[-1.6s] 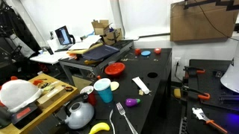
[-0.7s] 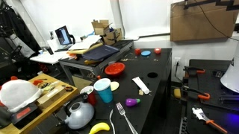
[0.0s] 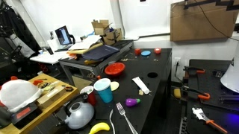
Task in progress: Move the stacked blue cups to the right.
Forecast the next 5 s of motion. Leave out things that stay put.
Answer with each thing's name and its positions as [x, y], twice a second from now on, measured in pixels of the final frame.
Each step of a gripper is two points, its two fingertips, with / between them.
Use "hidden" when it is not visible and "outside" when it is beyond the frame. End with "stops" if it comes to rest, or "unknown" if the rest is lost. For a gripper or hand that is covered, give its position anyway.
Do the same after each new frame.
gripper: outside/[143, 1] [141, 6]/[131, 7] [128, 13]/[117, 15] [118, 22]/[108, 24] [115, 34]/[104, 38] [113, 49]/[103, 56] [112, 63]/[100, 71] [117, 68]/[105, 75] [114, 71]/[101, 77] [115, 76]/[102, 82] [117, 78]/[106, 83]

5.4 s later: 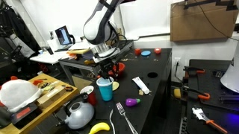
stacked blue cups: [106, 89] [104, 87] [102, 75] [101, 63] [112, 54] [121, 49] [129, 46] [137, 44] [145, 42] [144, 39] [144, 40]
gripper: [117, 80]/[112, 83] [108, 80]/[107, 80] [101, 69]/[100, 70] [106, 55]/[105, 55] [118, 46]/[117, 46] [126, 42]/[125, 42] [133, 39]/[132, 39] [142, 38]/[141, 38] [149, 36]/[148, 36] stops

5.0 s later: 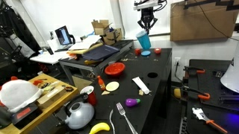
stacked blue cups: [144, 40] [150, 43] [151, 47] [154, 48] [155, 50] [157, 49] [156, 50] stops
gripper: [148, 34]/[147, 34] [153, 38]/[152, 38] [153, 42]/[152, 42] [157, 44]/[156, 44] [158, 46]/[157, 45] [160, 45]/[159, 45] [159, 46]/[157, 45] [161, 45]/[155, 42] [161, 41]/[152, 38] [155, 40]/[145, 39] [152, 40]/[141, 40]

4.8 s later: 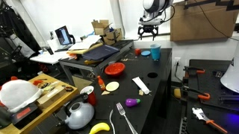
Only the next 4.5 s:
gripper: [153, 40]/[142, 39] [150, 38]/[139, 39] [146, 34]/[136, 37] [142, 33]/[133, 37] [138, 29]/[131, 35] [136, 25]/[128, 32] [135, 20]/[128, 28] [136, 15]/[129, 23] [136, 11]/[129, 18] [136, 10]/[128, 16]

